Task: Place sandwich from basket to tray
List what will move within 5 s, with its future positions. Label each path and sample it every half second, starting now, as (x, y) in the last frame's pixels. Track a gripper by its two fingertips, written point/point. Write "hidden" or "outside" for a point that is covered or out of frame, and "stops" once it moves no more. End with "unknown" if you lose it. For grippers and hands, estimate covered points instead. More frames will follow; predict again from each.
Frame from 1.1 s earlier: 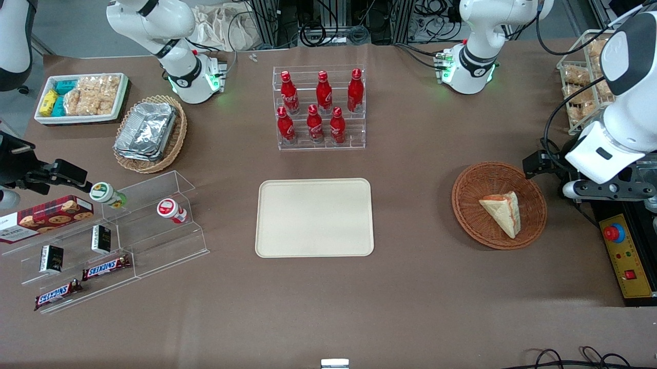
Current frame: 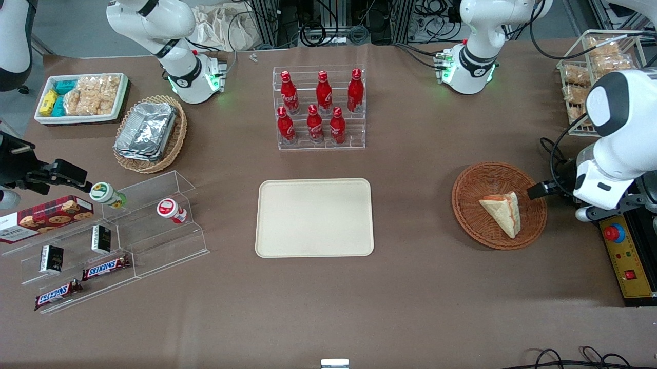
triangular sandwich: (503, 212) (503, 212) (503, 212) (502, 214) (501, 213) (493, 207) (443, 204) (379, 215) (356, 224) stops
gripper: (531, 197)/(562, 188) (515, 212)/(534, 192) (504, 213)/(521, 194) (498, 215)/(513, 198) (494, 217)/(499, 210) (499, 201)/(504, 196) (444, 186)/(451, 184) (367, 193)/(373, 193) (354, 216)/(360, 216) (351, 219)/(361, 218) (343, 224)/(372, 222)

